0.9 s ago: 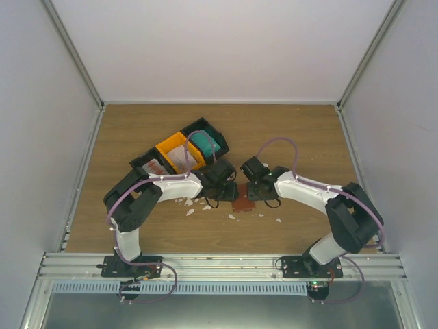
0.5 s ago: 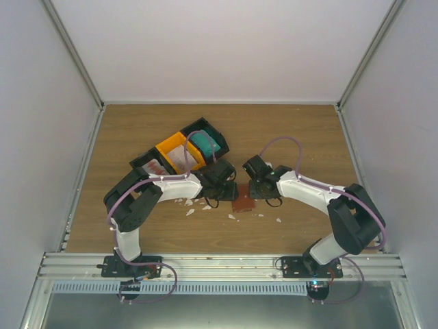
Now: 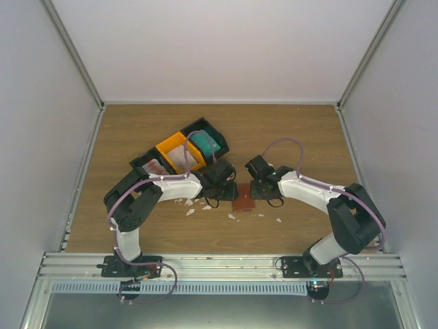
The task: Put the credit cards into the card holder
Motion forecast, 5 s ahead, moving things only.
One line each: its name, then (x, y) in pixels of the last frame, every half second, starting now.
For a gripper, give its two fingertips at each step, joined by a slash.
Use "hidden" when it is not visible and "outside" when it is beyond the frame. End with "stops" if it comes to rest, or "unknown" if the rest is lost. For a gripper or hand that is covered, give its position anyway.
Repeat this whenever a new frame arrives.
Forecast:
robot's left gripper: (229, 195)/(238, 195) (229, 195)/(238, 195) (231, 195)/(239, 194) (232, 195)/(239, 195) (232, 195)/(239, 194) (232, 195)/(239, 194) (232, 195)/(239, 195) (232, 195)/(239, 194) (232, 195)/(239, 195) (226, 196)/(239, 196) (201, 168)/(224, 170)
robot's right gripper: (259, 192)/(263, 193) (260, 192)/(260, 192) (250, 194)/(250, 194) (249, 195)/(249, 195) (249, 197)/(250, 197) (248, 197)/(249, 196) (247, 197)/(247, 197) (246, 198)/(247, 198) (246, 196)/(247, 196) (246, 189)/(258, 187) (264, 160)/(291, 160)

